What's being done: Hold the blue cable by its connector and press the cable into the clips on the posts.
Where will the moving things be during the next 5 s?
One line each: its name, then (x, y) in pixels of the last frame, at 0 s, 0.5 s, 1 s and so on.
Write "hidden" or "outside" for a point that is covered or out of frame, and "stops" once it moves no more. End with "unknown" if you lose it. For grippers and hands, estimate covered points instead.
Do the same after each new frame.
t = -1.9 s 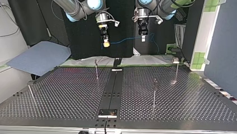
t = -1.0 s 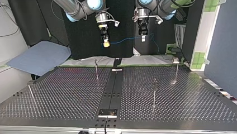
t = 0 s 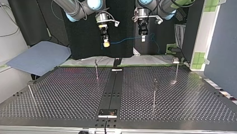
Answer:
blue cable: (141, 37) (141, 37) (141, 37) (141, 37) (141, 36) (140, 36) (140, 35) (142, 35) (144, 38) (146, 44) (148, 51)
robot's left gripper: (143, 41) (143, 41) (143, 41) (144, 41) (145, 37) (145, 37) (145, 37) (147, 37) (153, 39) (159, 49) (163, 61)
robot's right gripper: (107, 44) (107, 44) (107, 44) (107, 44) (107, 44) (105, 43) (105, 39) (106, 42) (110, 49) (112, 55) (114, 60)

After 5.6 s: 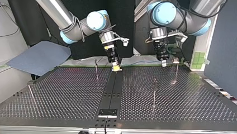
blue cable: (150, 59) (151, 61) (152, 62) (154, 64) (153, 68) (153, 71) (153, 73) (152, 75) (151, 77) (150, 78) (150, 80)
robot's left gripper: (164, 66) (168, 63) (173, 64) (169, 70) (172, 77) (170, 81) (170, 83) (171, 89) (169, 92) (171, 95) (173, 96)
robot's right gripper: (117, 67) (118, 67) (119, 67) (120, 71) (121, 75) (119, 78) (119, 79) (119, 80) (117, 84) (109, 87) (105, 89)

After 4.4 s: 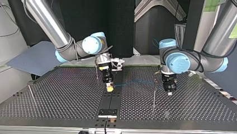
robot's left gripper: (171, 95) (173, 96) (174, 93) (172, 89) (165, 77) (165, 77) (159, 76) (159, 76) (159, 76) (158, 77) (150, 79)
robot's right gripper: (110, 87) (105, 89) (105, 89) (105, 89) (105, 88) (105, 88) (105, 88) stops

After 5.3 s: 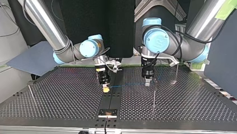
blue cable: (147, 78) (147, 79) (147, 79) (147, 79) (147, 78) (147, 78) (146, 76) (144, 74) (142, 71) (140, 68) (139, 66)
robot's left gripper: (147, 82) (147, 86) (148, 89) (147, 90) (146, 91) (146, 90) (135, 80) (131, 74) (122, 67) (117, 61) (115, 57)
robot's right gripper: (107, 87) (109, 87) (109, 86) (109, 86) (109, 86) (108, 85) (104, 79) (98, 71) (93, 62) (89, 57) (86, 58)

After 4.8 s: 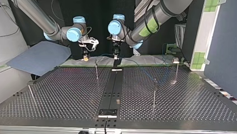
blue cable: (139, 67) (139, 66) (137, 67) (137, 67) (137, 68) (136, 69) (136, 70) (135, 70) (135, 71) (134, 72) (133, 74)
robot's left gripper: (116, 59) (114, 57) (109, 57) (109, 60) (107, 60) (104, 61) (103, 63) (102, 66) (103, 67) (103, 69) (104, 75)
robot's right gripper: (87, 57) (85, 57) (83, 56) (81, 58) (82, 58) (80, 58) (78, 59) (78, 61) (77, 61) (77, 62) (74, 64)

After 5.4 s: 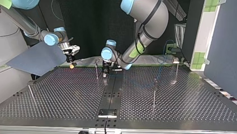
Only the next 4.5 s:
robot's left gripper: (105, 76) (107, 73) (104, 68) (102, 64) (99, 61) (98, 61) (96, 60) (99, 63) (105, 65) (110, 60)

